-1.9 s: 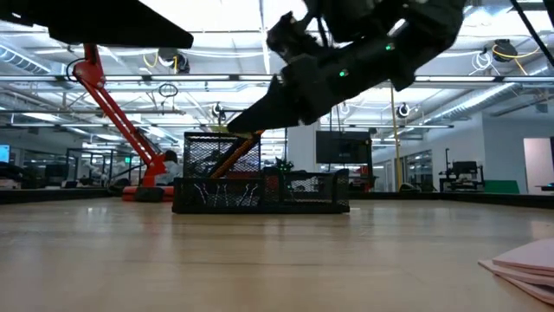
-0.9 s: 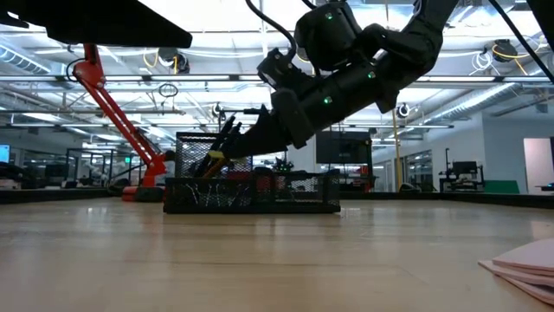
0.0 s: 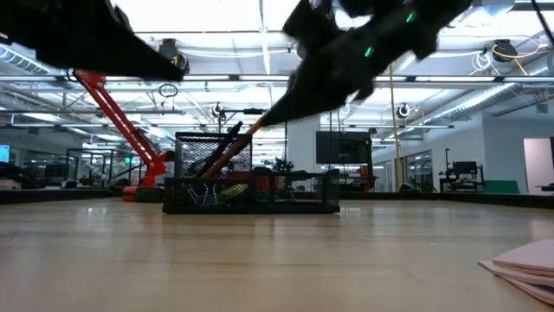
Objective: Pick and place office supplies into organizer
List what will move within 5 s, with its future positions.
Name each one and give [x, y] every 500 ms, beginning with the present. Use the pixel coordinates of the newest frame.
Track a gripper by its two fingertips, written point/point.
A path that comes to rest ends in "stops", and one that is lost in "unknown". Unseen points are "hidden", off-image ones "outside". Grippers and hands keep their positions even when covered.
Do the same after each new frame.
small yellow eraser: [233, 192] [232, 192] [231, 192] [230, 192] [230, 192] [230, 192] [237, 192] [245, 193] [250, 193] stops
black mesh organizer: [251, 179] [249, 180] [248, 180] [247, 180] [247, 180] [247, 180] [255, 180] [265, 180] [272, 180] stops
orange pencil: [231, 152] [231, 152] [230, 152] [234, 152] [235, 152] [235, 152] [241, 152] [249, 152] [254, 152] stops
robot's left gripper: [184, 74]/[183, 73] [189, 169]/[188, 170] [179, 200]/[179, 202] [190, 202]/[191, 203] [157, 211]/[156, 214] [139, 212]/[139, 215] [170, 203]/[171, 206] [187, 204]/[189, 206] [148, 175]/[148, 176] [150, 155]/[150, 155] [91, 160]/[88, 160]
robot's right gripper: [265, 122]/[264, 122] [304, 136]/[304, 136] [301, 170]/[301, 170] [304, 185]/[304, 185] [319, 162]/[319, 162] [347, 158]/[347, 158] [362, 173]/[362, 173] [368, 181]/[368, 181] [371, 123]/[371, 123] [410, 94]/[410, 94] [419, 100]/[419, 100]

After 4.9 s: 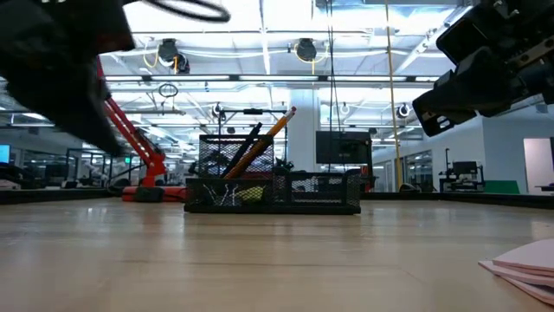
red-handled scissors: hidden hidden hidden hidden hidden hidden hidden [14, 215] [26, 215] [22, 216] [16, 218]
robot's left gripper: [124, 153]/[121, 153] outside outside outside outside outside outside [56, 192]/[55, 192] [73, 179]/[69, 180] [64, 210]/[43, 217] [61, 211]/[38, 219]

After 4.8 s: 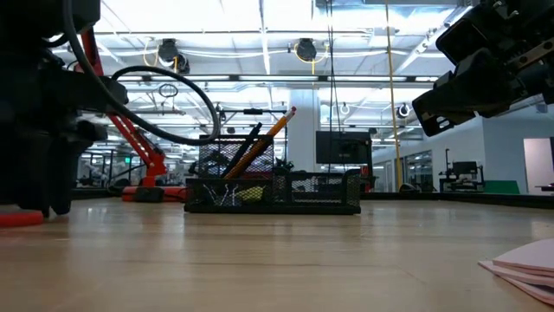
red-handled scissors: [16, 218] [16, 218] [16, 218] [20, 218] [30, 216] [44, 214] [80, 189] [150, 129] [220, 69] [260, 43] [258, 69]
robot's left gripper: [63, 217]/[41, 225] [51, 189]/[27, 193] [56, 187]/[26, 186] [41, 220]/[11, 225] [80, 234]/[63, 239] [84, 249]/[81, 251] [147, 204]/[146, 204] [243, 81]/[243, 81] [267, 15]/[268, 15] [266, 2]/[266, 1] [256, 37]/[256, 37]

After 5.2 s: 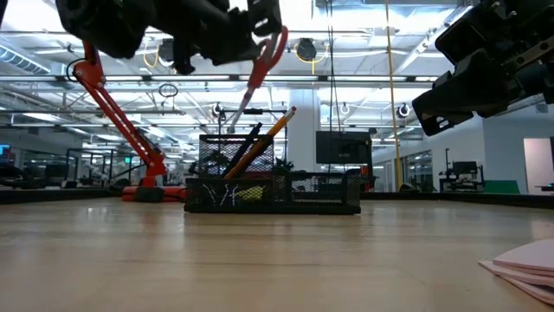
red-handled scissors: [257, 77] [253, 99] [243, 115] [243, 122] [244, 131] [249, 142] [257, 139] [260, 138] [263, 136] stops
robot's left gripper: [260, 53]/[260, 53] [255, 72]/[255, 71] [242, 88]/[243, 88] [249, 93]/[250, 93] [245, 112]/[246, 112] [254, 120]/[255, 120] [272, 117]/[276, 117] [279, 98]/[283, 98] [261, 99]/[279, 100] [259, 102]/[279, 104] [250, 37]/[262, 41]

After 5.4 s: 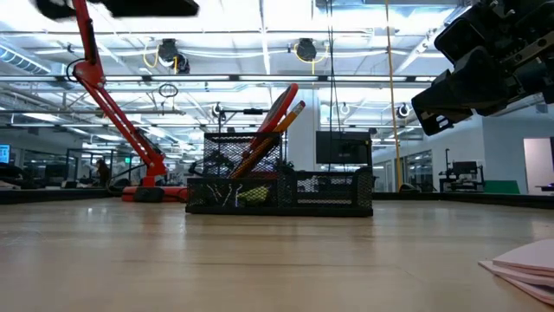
pink sticky note pad: [530, 259] [530, 259] [530, 259] [530, 259] [530, 259] [530, 259] [530, 259] [530, 259] [530, 259] [530, 259] [500, 250]
pink sticky note stack: [530, 280] [530, 280] [530, 280] [530, 280] [530, 280] [530, 280] [530, 280] [530, 280] [530, 280] [530, 280] [502, 274]
robot's left gripper: [202, 13]/[201, 13] outside outside outside [152, 24]/[152, 24] [164, 43]/[164, 42] [164, 43]/[164, 42] [165, 58]/[164, 56] [164, 66]/[164, 66] [164, 70]/[163, 68] [164, 73]/[163, 71]
robot's right gripper: [415, 99]/[415, 99] [415, 99]/[415, 99] [412, 96]/[412, 96] [411, 103]/[411, 103] [442, 112]/[441, 113] outside outside outside outside outside outside/[499, 213]

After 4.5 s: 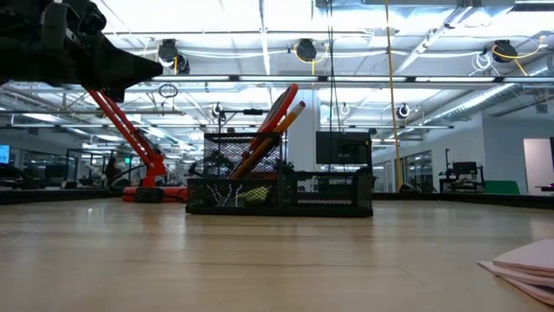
pink sticky note pad: [530, 259] [500, 250] [479, 244] [453, 225] [440, 175] [404, 106] [368, 111] [343, 146] [327, 171] [326, 182] [325, 189]
pink sticky note stack: [530, 280] [502, 274] [479, 264] [457, 251] [461, 256] stops
robot's left gripper: [164, 70]/[163, 68] [164, 73]/[163, 71] [164, 73]/[163, 71] [164, 73]/[163, 71] [164, 74]/[163, 72] [164, 77]/[163, 76] [164, 78]/[163, 76] [163, 79]/[162, 78] stops
robot's right gripper: outside outside/[499, 213] [543, 281]/[486, 231] [525, 256]/[522, 254] [463, 144]/[463, 144] [414, 66]/[414, 66] [343, 82]/[343, 82] [314, 117]/[314, 117] [326, 146]/[326, 146] [327, 166]/[327, 166] [321, 180]/[320, 173]

